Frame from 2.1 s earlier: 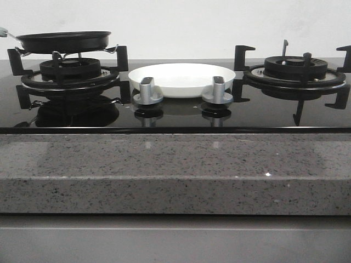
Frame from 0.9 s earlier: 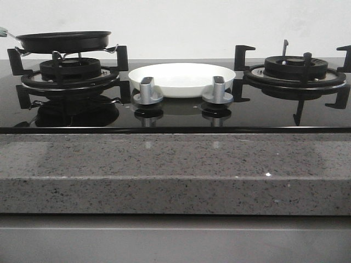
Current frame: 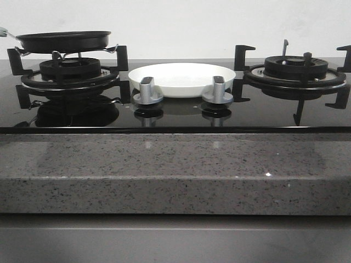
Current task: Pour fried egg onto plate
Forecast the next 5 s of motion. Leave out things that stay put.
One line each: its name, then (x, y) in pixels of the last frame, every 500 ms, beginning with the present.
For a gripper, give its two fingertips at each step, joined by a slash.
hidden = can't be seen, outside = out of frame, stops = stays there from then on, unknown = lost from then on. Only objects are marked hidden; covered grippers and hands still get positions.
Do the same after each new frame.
white plate: (182, 80) (182, 80) (182, 80) (182, 80) (182, 80) (182, 80) (182, 80) (182, 79) (179, 58) (177, 52) (175, 60)
robot's right gripper: outside outside outside outside (275, 20)/(306, 22) (232, 56)/(256, 59) (221, 71)/(243, 74) (228, 75)/(235, 75) (223, 53)/(224, 53) outside (234, 42)/(236, 43)

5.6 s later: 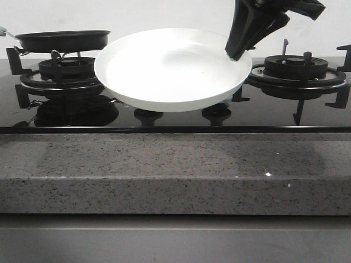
black frying pan: (62, 42) (62, 42) (62, 42) (62, 42) (62, 42) (62, 41) (64, 38) (66, 36) hidden (126, 6) (151, 6)
fried egg: hidden hidden hidden hidden hidden hidden hidden (69, 35) hidden (135, 11) (163, 13)

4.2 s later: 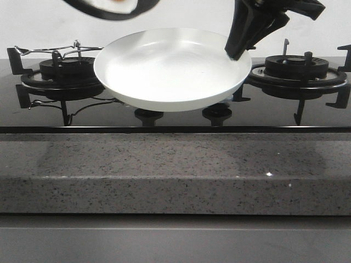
black frying pan: (107, 1) (137, 8) (158, 4) (109, 4) (60, 3) (56, 17) (62, 35) (64, 42) stops
fried egg: (112, 2) (148, 16) (172, 11) (179, 38) (186, 65) (188, 70) stops

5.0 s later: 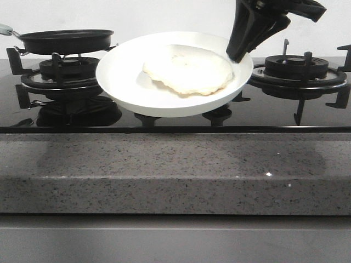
white plate: (174, 75) (174, 75) (173, 47) (180, 31) (183, 54) (180, 77) (179, 80) stops
fried egg: (188, 70) (188, 70) (187, 44) (190, 29) (191, 51) (188, 74) (184, 76) stops
robot's right gripper: (234, 51)/(236, 51) (234, 51)/(236, 51) (233, 45)/(235, 45) (240, 4)/(241, 5) (228, 55)/(229, 56) (221, 60)/(235, 64) outside outside outside outside outside

